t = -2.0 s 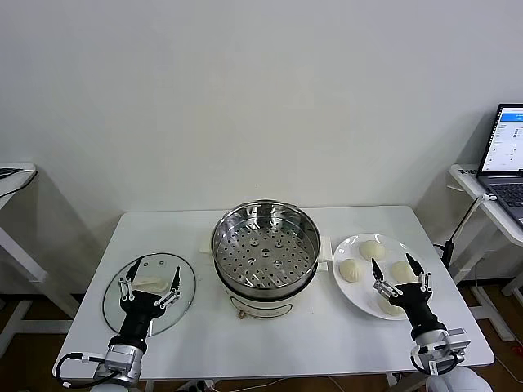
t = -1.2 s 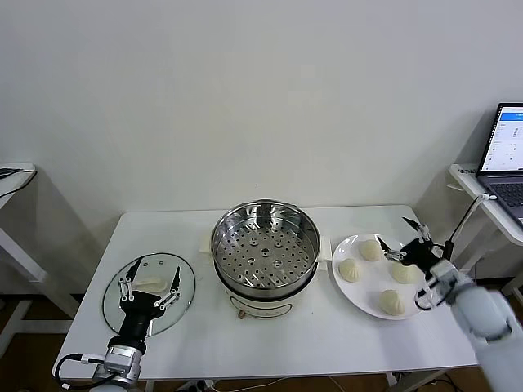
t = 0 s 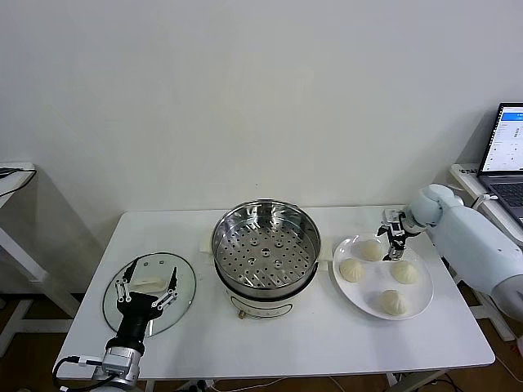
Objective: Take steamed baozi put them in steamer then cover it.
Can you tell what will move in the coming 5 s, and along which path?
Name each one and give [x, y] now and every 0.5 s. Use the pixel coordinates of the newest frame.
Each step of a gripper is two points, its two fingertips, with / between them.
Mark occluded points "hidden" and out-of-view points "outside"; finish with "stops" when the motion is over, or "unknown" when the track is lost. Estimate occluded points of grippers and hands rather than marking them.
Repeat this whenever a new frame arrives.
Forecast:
white baozi: [372, 250] [369, 250] [369, 249] [372, 232] [343, 208] [298, 207] [272, 218] [267, 225] stops
robot's left gripper: [136, 259]/[175, 269] [136, 260]/[175, 269] [135, 258]/[174, 267] [135, 257]/[174, 267] [129, 257]/[168, 267] [123, 256]/[163, 267] [118, 258]/[158, 268] [119, 259]/[158, 269] [119, 261]/[159, 271] [124, 263]/[164, 274] [125, 264]/[165, 274]
robot's right gripper: [379, 238]/[384, 262] [375, 240]/[381, 263] [375, 240]/[381, 260] [369, 213]/[380, 234] [320, 192]/[343, 206] [274, 208]/[301, 213] [261, 221]/[286, 223] [260, 225]/[285, 228] [268, 211]/[297, 219] [334, 214]/[357, 239] [358, 239]/[371, 266]

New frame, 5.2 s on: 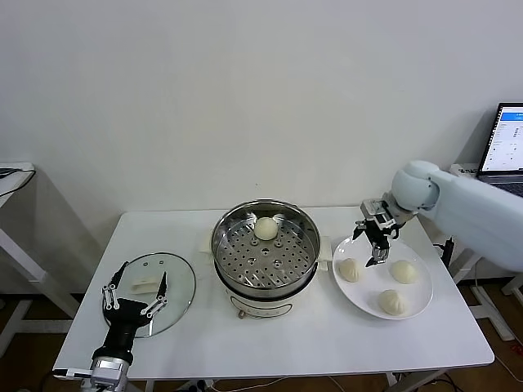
white baozi: [351, 270] [351, 270] [350, 270] [350, 269] [351, 265] [355, 244] [319, 228] [271, 232] [246, 240] [241, 244] [239, 246]
robot's right gripper: [361, 245]/[371, 272] [357, 258]/[364, 284] [354, 257]/[360, 282] [352, 259]/[357, 282] [357, 255]/[361, 277] [352, 228]/[357, 253] [306, 217]/[313, 243] [265, 224]/[271, 248] [245, 231]/[250, 254] [243, 231]/[249, 257] [310, 217]/[320, 244]

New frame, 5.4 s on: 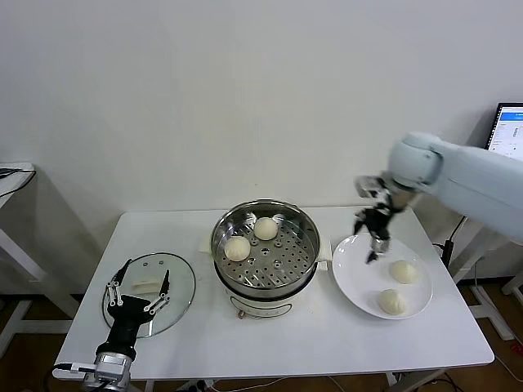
white baozi: [392, 302] [392, 302] [392, 302] [392, 302] [390, 296] [375, 247] [332, 209] [289, 224] [270, 257] [265, 269] [264, 273]
robot's right gripper: [374, 247]/[386, 276] [396, 276]/[408, 305] [396, 286]/[407, 315] [394, 291]/[403, 315] [395, 287]/[403, 308] [372, 228]/[383, 250] [318, 200]/[339, 217] [276, 226]/[303, 233] [262, 258]/[289, 260] [256, 269]/[284, 270] [256, 261]/[289, 265]

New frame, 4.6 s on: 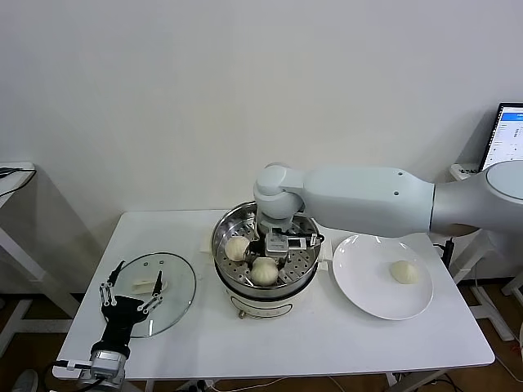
white baozi: [404, 272] [404, 272] [404, 272] [404, 272] [404, 272] [404, 272] [404, 272] [405, 267] [391, 246] [347, 235] [306, 235]
robot's left gripper: [121, 263]/[160, 273] [121, 264]/[160, 274] [127, 263]/[166, 274] [132, 264]/[170, 275] [132, 264]/[171, 275] [133, 265]/[171, 275] [133, 265]/[171, 276] [134, 264]/[172, 275] [136, 261]/[174, 272] [136, 259]/[174, 271] [131, 259]/[169, 271]
robot's right gripper: [255, 270]/[284, 271] [262, 254]/[296, 260] [343, 230]/[371, 253] [400, 247]/[416, 274] [412, 256]/[422, 283] [408, 260]/[417, 286] [405, 262]/[413, 286] [407, 260]/[414, 281] [391, 234]/[398, 257] [344, 220]/[353, 246] [303, 224]/[311, 248]

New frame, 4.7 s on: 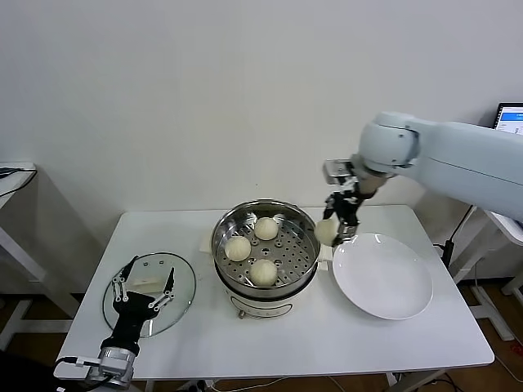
white baozi: [327, 232] [293, 237] [288, 247] stops
robot's left gripper: [135, 258]/[173, 270] [130, 259]/[168, 271] [128, 259]/[166, 270] [128, 260]/[166, 271] [123, 255]/[162, 265] [121, 248]/[160, 257] [125, 250]/[163, 259] [128, 258]/[159, 272] [131, 275]/[144, 292] [138, 275]/[146, 293] [141, 264]/[148, 281]
robot's right gripper: [325, 222]/[334, 247] [294, 228]/[303, 251] [292, 239]/[299, 260] [293, 228]/[301, 254] [308, 199]/[310, 228] [332, 160]/[313, 186] [388, 190]/[355, 198] [406, 232]/[372, 229] [404, 244]/[370, 238] [401, 248]/[367, 242] [397, 251]/[363, 245]

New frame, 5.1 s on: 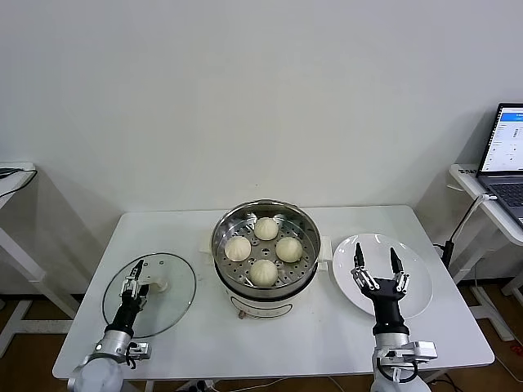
glass lid with white handle: [149, 295] [149, 294] [143, 288] [124, 264] [161, 252] [212, 243] [259, 243] [268, 240] [267, 241] stops
robot's left gripper: [143, 262]/[149, 279] [148, 261]/[152, 272] [147, 263]/[148, 265] [123, 242]/[124, 244] [151, 217]/[152, 220] [213, 210]/[214, 213] [258, 208]/[258, 211] [271, 205]/[271, 208] [268, 209]/[268, 212] stops

